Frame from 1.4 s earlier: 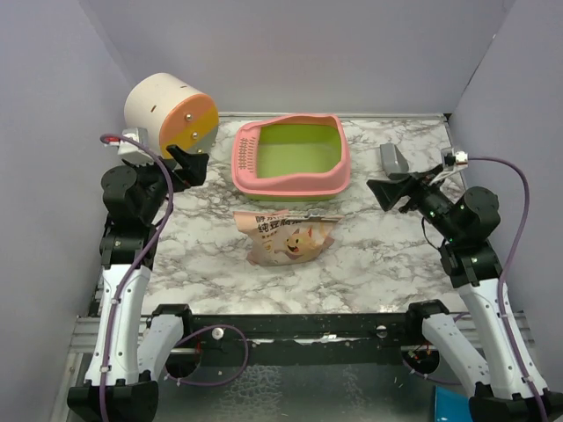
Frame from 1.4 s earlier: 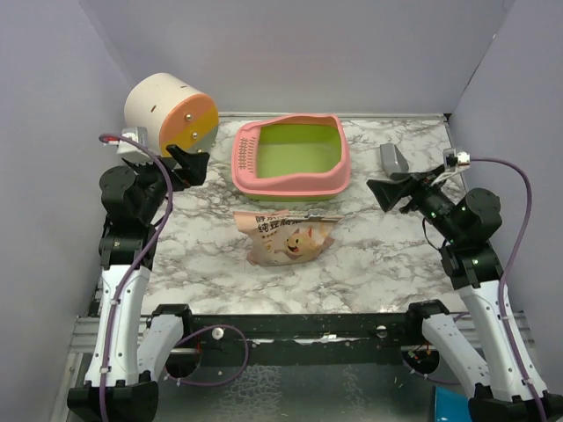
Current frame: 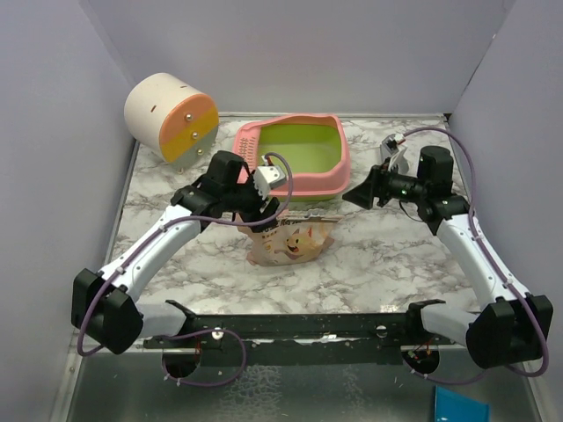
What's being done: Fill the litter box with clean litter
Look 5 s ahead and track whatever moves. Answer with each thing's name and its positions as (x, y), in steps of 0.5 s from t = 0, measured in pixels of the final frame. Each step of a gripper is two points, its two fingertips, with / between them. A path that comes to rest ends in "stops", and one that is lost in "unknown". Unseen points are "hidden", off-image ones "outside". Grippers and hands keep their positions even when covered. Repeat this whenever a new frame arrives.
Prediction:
peach cat litter bag: (289, 237) (291, 233) (294, 229) (295, 226) (295, 225) (294, 224) (294, 223) stops
thin bag sealing clip: (314, 217) (314, 215) (315, 212) (312, 208) (310, 207) (310, 206) (313, 207) (334, 192) (373, 195) (405, 218) (400, 227)
robot's left gripper: (267, 205)/(277, 222) (278, 211)/(278, 211) (284, 200)/(284, 200) (264, 190)/(274, 204) (256, 186)/(269, 201) (253, 182)/(267, 197) (250, 180)/(264, 194) (249, 180)/(263, 194) (222, 171)/(241, 179) (216, 168)/(233, 171) (225, 174)/(240, 174)
robot's right gripper: (344, 195)/(353, 189) (346, 197)/(350, 194) (346, 194)/(352, 189) (319, 211)/(331, 198) (316, 210)/(329, 196) (313, 212)/(323, 200) (319, 209)/(323, 204) (333, 195)/(338, 191) (372, 201)/(378, 202) (411, 218)/(416, 222) (403, 222)/(410, 228)

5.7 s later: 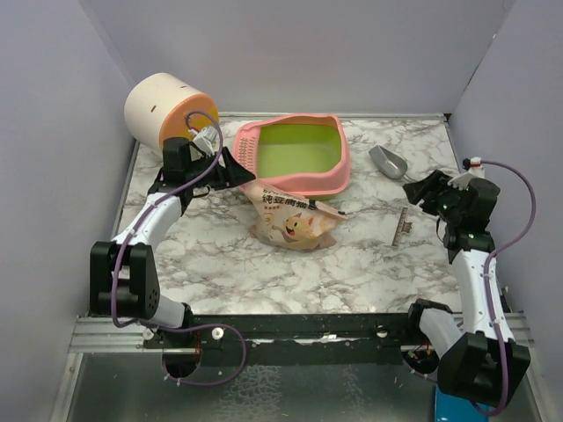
robot's left gripper: (243, 177)/(254, 175) (258, 170)/(264, 167) (261, 169)/(266, 169) (262, 176)/(262, 176) (253, 169)/(261, 172) (254, 176)/(262, 176) (266, 169)/(272, 169) (282, 181)/(283, 181) (275, 180)/(275, 180) (268, 175)/(269, 176) (276, 152)/(287, 165)
robot's right gripper: (405, 185)/(420, 191) (367, 189)/(381, 188) (357, 197)/(372, 195) (339, 205)/(350, 203) (338, 202)/(349, 199) (339, 201)/(351, 197) (339, 203)/(351, 199) (339, 204)/(349, 199) (342, 209)/(343, 209) (340, 216)/(341, 216) (337, 227)/(338, 226)

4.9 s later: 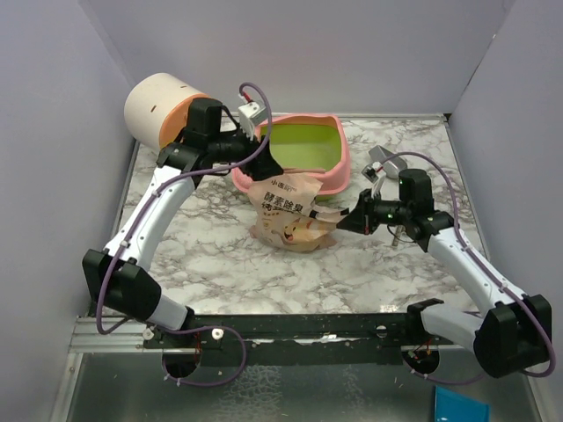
metal scoop: (394, 166) (394, 166) (394, 166) (394, 166) (394, 166) (394, 166) (394, 166) (394, 166) (395, 166) (392, 166) (391, 151)
robot's left gripper: (273, 158)/(283, 170) (278, 139)/(286, 167) (291, 153)/(290, 181) (291, 198)/(291, 198) (282, 190)/(282, 191) (281, 186)/(282, 186) (281, 187)/(282, 187) (270, 169)/(284, 185) (254, 162)/(272, 177) (256, 164)/(273, 179) (259, 153)/(278, 171)
robot's right gripper: (337, 225)/(337, 224) (338, 233)/(338, 232) (340, 229)/(340, 228) (341, 222)/(342, 222) (344, 202)/(351, 201) (352, 176)/(368, 179) (398, 178)/(408, 189) (396, 188)/(402, 203) (402, 160)/(408, 173) (399, 164)/(405, 172) (396, 170)/(397, 171)

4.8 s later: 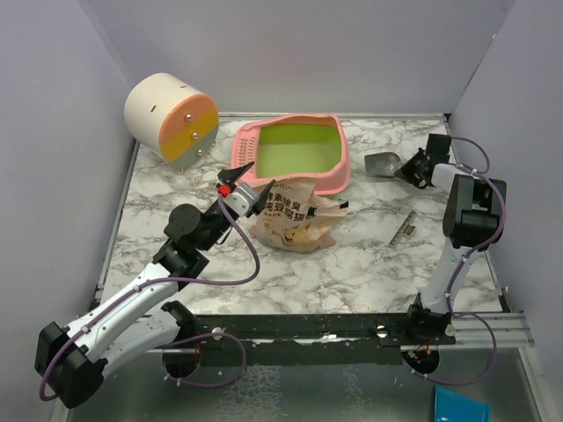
metal scoop: (391, 166) (391, 128) (329, 159) (330, 159) (353, 147) (351, 153) (309, 149) (267, 145) (273, 161) (279, 170) (285, 172)
robot's left gripper: (257, 162)/(275, 179) (276, 146)/(295, 166) (302, 172)/(319, 189) (304, 175)/(323, 190) (315, 161)/(333, 174) (320, 162)/(321, 162) (237, 145)/(238, 145) (240, 157)/(240, 157) (243, 171)/(243, 171) (250, 177)/(251, 177) (259, 179)/(259, 179)
robot's right gripper: (396, 173)/(397, 174) (400, 133)/(402, 133) (341, 157)/(343, 157) (341, 158)/(343, 158) (366, 146)/(367, 146) (361, 150)/(368, 150) (331, 156)/(353, 147) (307, 148)/(323, 135) (306, 151)/(315, 138) (305, 157)/(309, 146) (303, 166)/(306, 159)

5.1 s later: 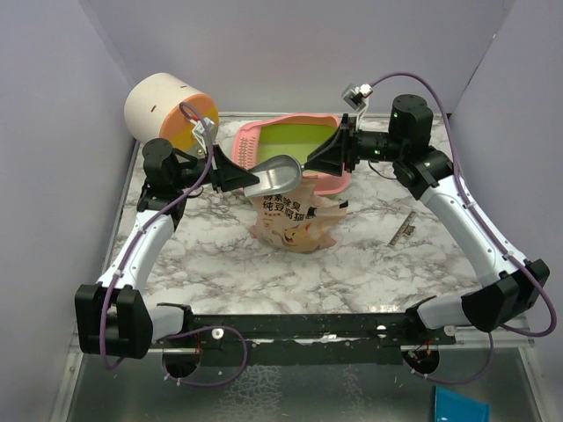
metal scoop: (287, 172) (289, 171) (335, 153) (362, 165) (357, 182) (347, 190) (349, 200) (353, 204) stops
robot's left gripper: (259, 178)/(260, 178) (261, 175)/(262, 176) (252, 162)/(260, 168) (286, 173)/(294, 186) (281, 181)/(284, 184) (278, 187)/(278, 188) (280, 189)/(280, 189) (277, 201)/(277, 201) (278, 202)/(278, 203) (280, 207)/(281, 207) (286, 212)/(286, 212)
robot's right gripper: (304, 166)/(306, 159) (307, 164)/(310, 160) (342, 154)/(348, 151) (373, 165)/(381, 163) (366, 179)/(373, 177) (355, 184)/(362, 181) (363, 200)/(369, 197) (371, 185)/(378, 183) (365, 201)/(371, 198) (366, 192)/(372, 190) (366, 200)/(372, 197)

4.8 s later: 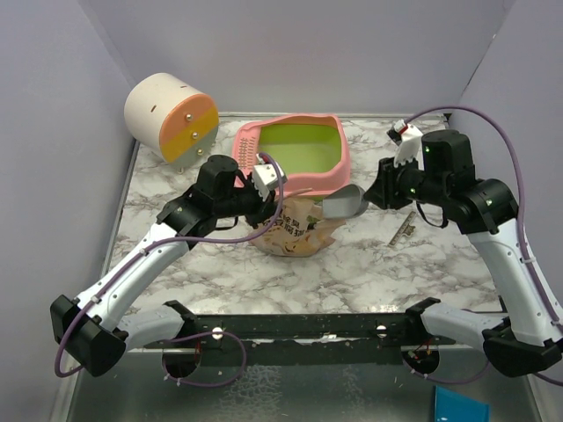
peach cat litter bag: (293, 224) (292, 228) (292, 230) (293, 229) (294, 228) (294, 228) (293, 228) (289, 228) (285, 229) stops
metal scoop: (354, 200) (352, 212) (342, 211) (334, 211) (327, 213) (319, 216) (315, 221) hidden hidden hidden hidden
robot's right gripper: (365, 195)/(372, 192) (365, 206)/(371, 203) (355, 208)/(361, 205) (334, 207)/(340, 203) (332, 209)/(338, 205) (320, 211)/(325, 208) (309, 216)/(314, 213) (299, 221)/(304, 218) (295, 221)/(300, 219) (293, 221)/(297, 219) (301, 215)/(304, 214)

